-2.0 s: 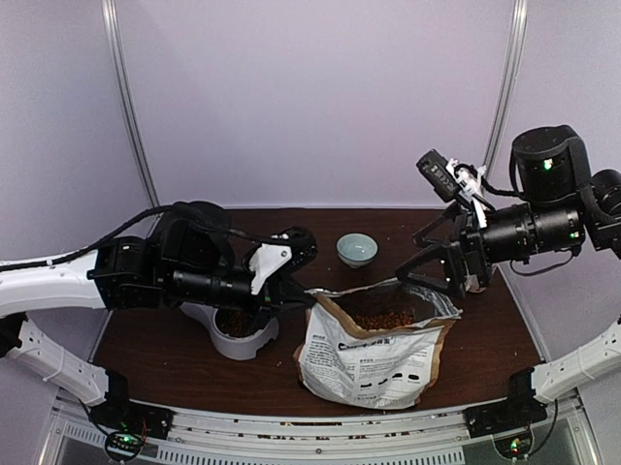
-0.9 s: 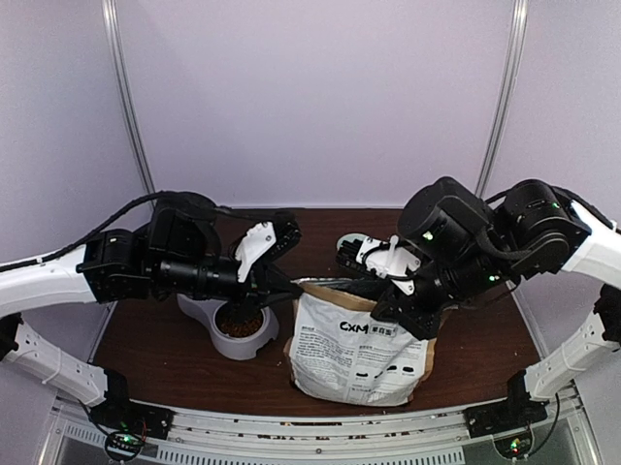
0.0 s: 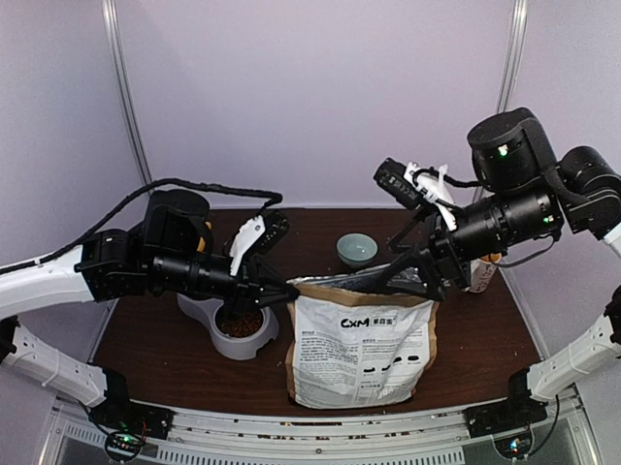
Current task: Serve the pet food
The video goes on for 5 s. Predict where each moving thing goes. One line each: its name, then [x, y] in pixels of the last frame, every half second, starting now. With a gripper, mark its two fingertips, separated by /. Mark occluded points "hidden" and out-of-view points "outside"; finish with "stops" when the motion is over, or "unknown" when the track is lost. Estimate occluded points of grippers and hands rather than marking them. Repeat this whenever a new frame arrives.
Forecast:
left gripper: [298, 295]/[298, 291] [295, 300]/[295, 295] [292, 302]/[292, 297] [293, 296]/[291, 279] [313, 298]/[310, 277] [324, 299]/[324, 294] [324, 300]/[324, 295] [321, 300]/[319, 292] [317, 299]/[314, 290] [314, 299]/[311, 290] [313, 303]/[311, 296]
right gripper: [370, 286]/[390, 245] [324, 304]/[344, 265] [332, 336]/[346, 294] [339, 317]/[348, 295] [343, 308]/[349, 297] [343, 308]/[348, 298] [333, 297]/[337, 289] [332, 301]/[336, 293] [331, 305]/[335, 298] stops

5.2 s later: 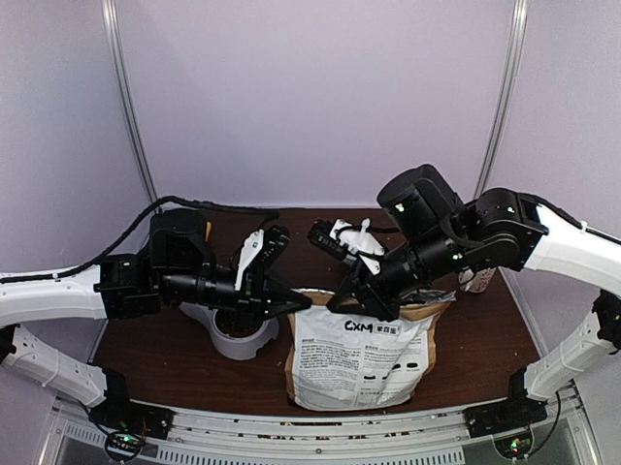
left gripper: [312, 304]/[311, 299] [312, 304]/[311, 299] [314, 305]/[313, 300] [316, 305]/[315, 300] [316, 305]/[315, 300] [315, 303]/[314, 299] [312, 302]/[311, 297] [310, 302]/[309, 297] [314, 299]/[311, 287] [325, 300]/[320, 283] [334, 307]/[331, 300]
right gripper: [327, 307]/[332, 299] [318, 304]/[324, 295] [318, 304]/[323, 296] [317, 304]/[322, 296] [325, 308]/[330, 299] [337, 308]/[342, 300] [345, 305]/[350, 297] [356, 300]/[361, 293] [372, 298]/[381, 279] [392, 298]/[406, 265] [414, 296]/[429, 261]

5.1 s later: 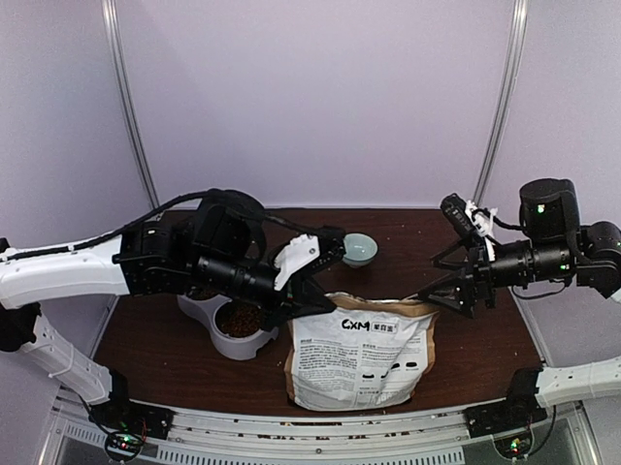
left gripper: [336, 308]/[333, 302] [324, 310]/[322, 305] [320, 309]/[318, 304] [345, 299]/[338, 279] [389, 297]/[375, 255] [403, 313]/[390, 274] [397, 315]/[390, 294] [395, 310]/[391, 302] [395, 310]/[391, 302] [395, 310]/[391, 300] [396, 311]/[390, 295]
right gripper: [417, 295]/[432, 261] [417, 313]/[431, 277] [409, 315]/[424, 289] [410, 310]/[417, 302] [415, 314]/[419, 309] [420, 317]/[423, 312] [423, 311]/[428, 303] [428, 304]/[433, 288] [426, 307]/[432, 287] [420, 309]/[430, 292] [420, 306]/[426, 297]

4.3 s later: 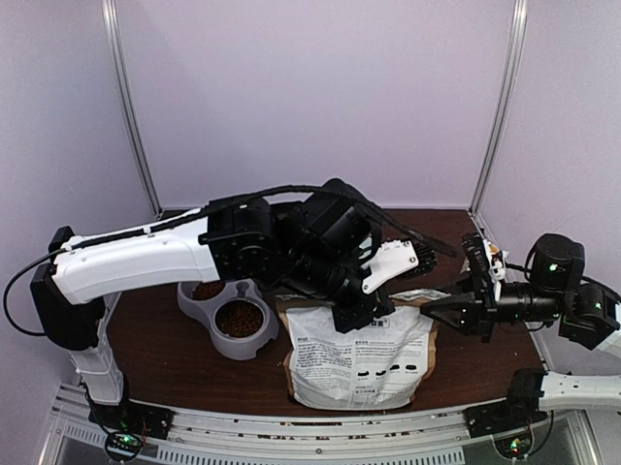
left gripper: [395, 310]/[391, 302] [396, 311]/[390, 297] [399, 312]/[392, 294] [408, 310]/[402, 298] [408, 308]/[403, 298] [407, 306]/[403, 298] [407, 304]/[404, 298] [415, 305]/[411, 297] [425, 307]/[419, 295] [427, 305]/[423, 298] [428, 305]/[424, 299]
right gripper: [420, 310]/[432, 290] [420, 307]/[428, 295] [420, 305]/[424, 299] [421, 305]/[425, 299] [423, 305]/[427, 300] [426, 305]/[429, 300] [429, 305]/[432, 300] stops

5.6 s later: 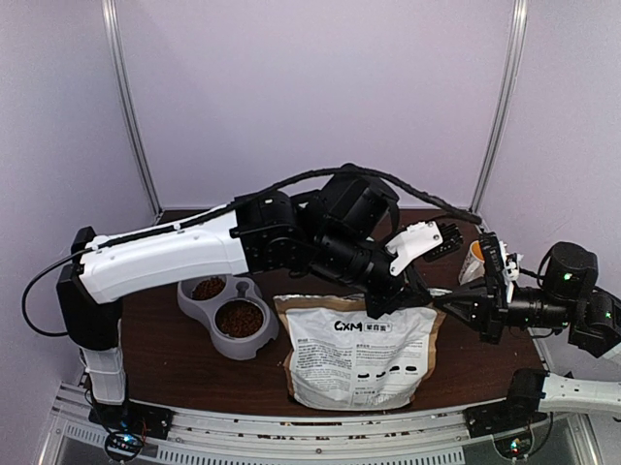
left gripper: [433, 300]/[430, 294] [429, 303]/[426, 297] [424, 305]/[421, 299] [414, 305]/[411, 299] [405, 304]/[402, 298] [397, 303]/[394, 297] [389, 302]/[386, 296] [378, 300]/[375, 294] [366, 295]/[363, 289] [358, 291]/[355, 286] [350, 288]/[347, 282]

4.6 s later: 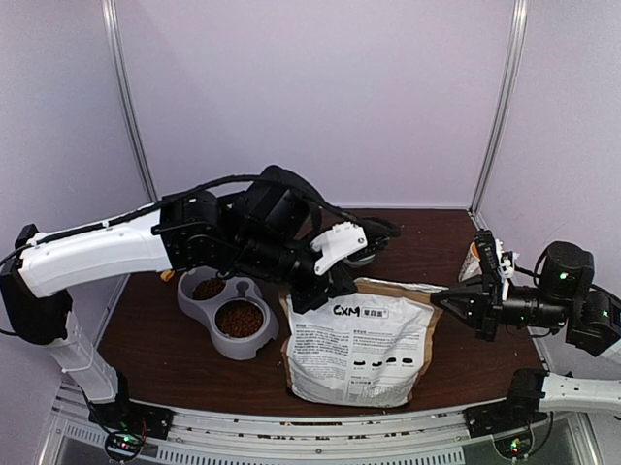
left gripper: [357, 291]/[354, 285] [347, 286]/[344, 281] [337, 283]/[334, 277] [331, 280]/[327, 273] [314, 279]/[307, 262] [295, 277]/[285, 250] [277, 271]/[262, 235] [288, 234]/[258, 203] [216, 228]/[203, 205] [156, 263]/[147, 240] [152, 279]/[146, 256]
right gripper: [430, 298]/[434, 294] [430, 298]/[434, 293] [430, 297]/[434, 293] [429, 297]/[433, 293] [431, 298]/[435, 288] [432, 299]/[437, 283] [434, 302]/[441, 276] [430, 242]/[452, 222] [437, 231]/[452, 214] [474, 248]/[480, 228] [483, 266]/[489, 243]

